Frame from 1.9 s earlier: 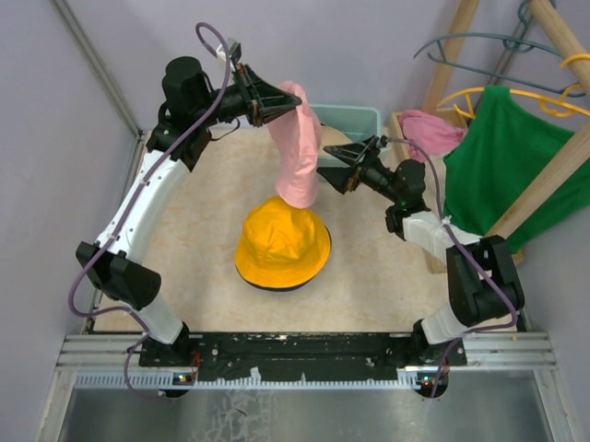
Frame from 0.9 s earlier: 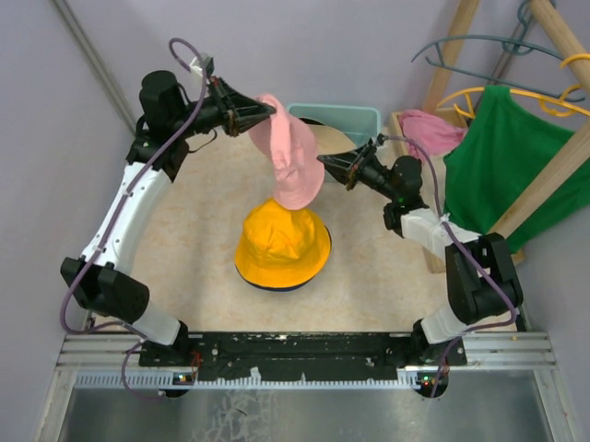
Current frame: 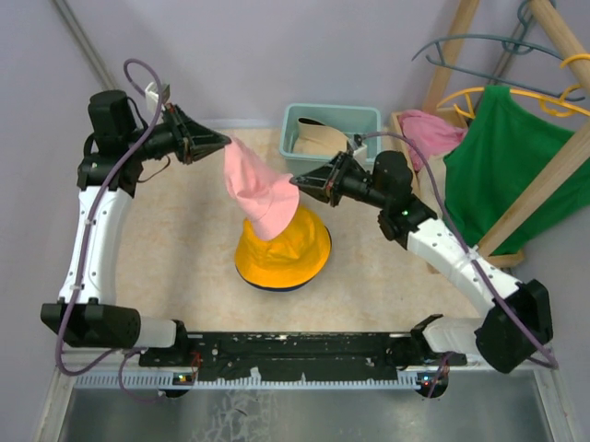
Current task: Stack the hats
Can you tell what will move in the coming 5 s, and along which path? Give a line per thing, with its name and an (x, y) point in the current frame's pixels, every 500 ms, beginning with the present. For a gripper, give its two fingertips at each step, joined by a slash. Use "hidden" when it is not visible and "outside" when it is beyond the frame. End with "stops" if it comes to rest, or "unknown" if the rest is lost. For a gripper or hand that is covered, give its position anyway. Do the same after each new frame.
pink bucket hat: (260, 191) (262, 207) (271, 202) (277, 193) (276, 190) (275, 190) (274, 189) (274, 187) (270, 197) (266, 229) (279, 235)
robot's left gripper: (229, 139)/(229, 139) (232, 162)/(232, 159) (234, 154)/(235, 147) (229, 174)/(232, 166) (231, 213)/(234, 203) (231, 233)/(228, 216) (226, 215)/(218, 194) (233, 196)/(230, 175) (252, 195)/(250, 176) (241, 232)/(236, 211) (245, 238)/(242, 217)
robot's right gripper: (290, 181)/(290, 181) (300, 206)/(300, 206) (312, 207)/(312, 207) (318, 205)/(318, 205) (296, 216)/(296, 216) (296, 213)/(297, 213) (298, 210)/(298, 210) (297, 208)/(297, 208) (294, 208)/(294, 208) (294, 209)/(294, 209) (325, 212)/(326, 212)

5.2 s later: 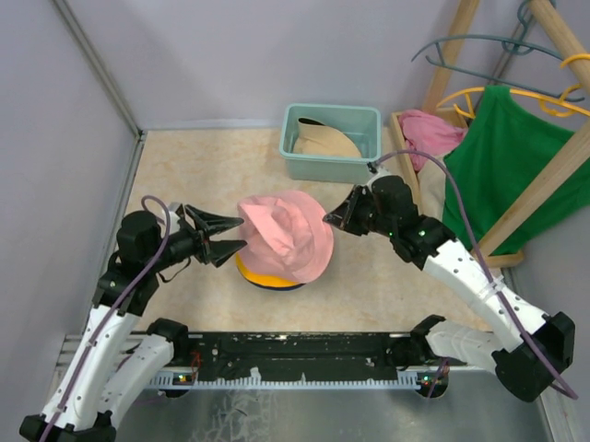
robot's left gripper: (245, 240)/(243, 220) (242, 263)/(241, 244) (233, 255)/(240, 237) (229, 258)/(237, 245) (238, 253)/(244, 241) (239, 252)/(242, 244) (239, 251)/(239, 251) (233, 253)/(233, 253) (233, 254)/(233, 254) (230, 256)/(232, 254) (213, 242)/(220, 235)
robot's right gripper: (326, 217)/(326, 217) (331, 206)/(331, 206) (326, 209)/(326, 209) (325, 206)/(326, 206) (326, 204)/(326, 205) (325, 204)/(325, 204) (326, 213)/(326, 213) (328, 225)/(328, 225) (328, 229)/(328, 229) (331, 229)/(335, 231) (336, 208)/(351, 213)

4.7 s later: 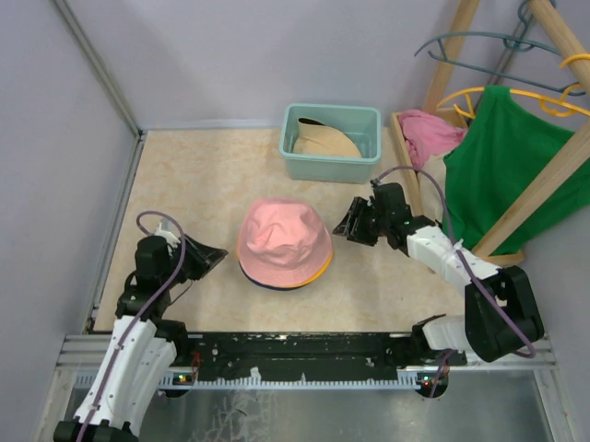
beige bucket hat: (324, 144) (324, 144) (324, 144) (324, 143) (318, 142) (311, 133) (308, 111) (303, 98) (299, 91) stops
teal plastic bin: (330, 142) (330, 142) (330, 142) (330, 142) (326, 143) (318, 145) stops
robot's left gripper: (223, 255)/(226, 252) (205, 216)/(215, 208) (209, 200)/(221, 193) (206, 195)/(217, 188) (202, 194)/(214, 187) (204, 183)/(215, 177) (212, 160)/(222, 153) (235, 142)/(232, 128) (266, 129)/(260, 113) (268, 131)/(262, 113) (271, 133)/(265, 115)
robot's right gripper: (335, 231)/(346, 236) (326, 159)/(349, 163) (322, 133)/(350, 136) (329, 144)/(355, 148) (332, 147)/(332, 147) (318, 117)/(319, 117) (312, 81)/(312, 81) (309, 58)/(309, 58) (303, 46)/(303, 47) (303, 39)/(303, 39) (305, 35)/(305, 35)

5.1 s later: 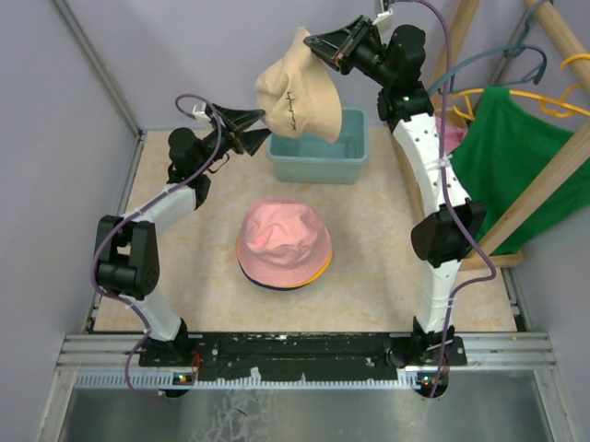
beige bucket hat: (299, 92) (294, 98) (280, 126) (265, 154) (266, 183) (277, 214) (285, 235) (285, 235) (285, 235) (285, 235) (287, 239)
robot's left gripper: (270, 128)/(264, 111) (269, 115)/(269, 115) (227, 90)/(227, 89) (227, 103)/(227, 102) (235, 154)/(235, 153) (262, 191)/(263, 190) (253, 207)/(258, 199) (229, 245)/(236, 231) (235, 238)/(239, 226) (238, 232)/(238, 231) (239, 240)/(239, 240)
robot's right gripper: (303, 42)/(303, 43) (299, 51)/(299, 51) (303, 85)/(303, 85) (297, 142)/(297, 142) (324, 188)/(324, 188) (332, 216)/(332, 217) (335, 233)/(335, 233) (334, 233)/(334, 233) (333, 230)/(334, 230) (333, 230)/(333, 230) (336, 239)/(337, 239)

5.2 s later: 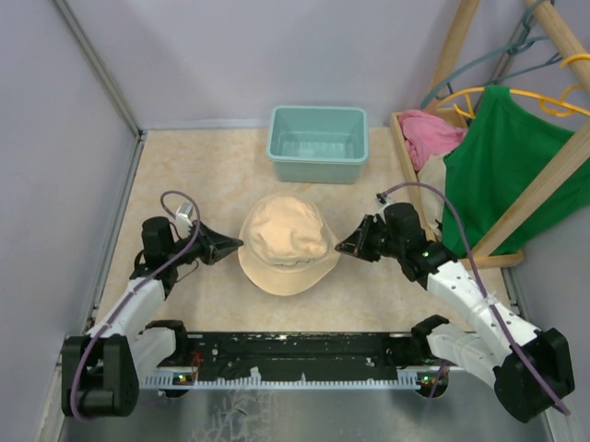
robot's left gripper: (241, 242)/(241, 242) (241, 235)/(241, 235) (242, 228)/(242, 228) (242, 227)/(242, 227) (242, 227)/(242, 227) (242, 226)/(242, 226) (243, 232)/(243, 232) (245, 240)/(245, 240) (245, 241)/(245, 241) (240, 243)/(243, 239) (223, 225)/(230, 218)
robot's right gripper: (338, 247)/(339, 248) (351, 222)/(362, 225) (334, 215)/(340, 219) (329, 216)/(333, 220) (325, 217)/(329, 221) (322, 221)/(323, 222) (326, 228)/(326, 228) (330, 234)/(330, 234) (332, 235)/(332, 235) (334, 236)/(338, 238) (338, 237)/(346, 239)

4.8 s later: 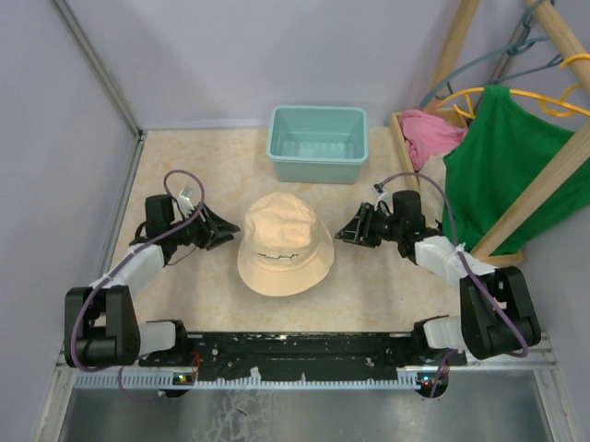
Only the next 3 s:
robot's left gripper: (233, 235)/(238, 228) (196, 212)/(217, 201) (183, 222)/(210, 220) (185, 221)/(212, 222) (181, 207)/(209, 208) stops
robot's right gripper: (336, 236)/(343, 238) (340, 231)/(363, 235) (346, 234)/(372, 236) (356, 234)/(384, 235) (384, 230)/(415, 228) (391, 217)/(422, 217) (395, 211)/(426, 212)

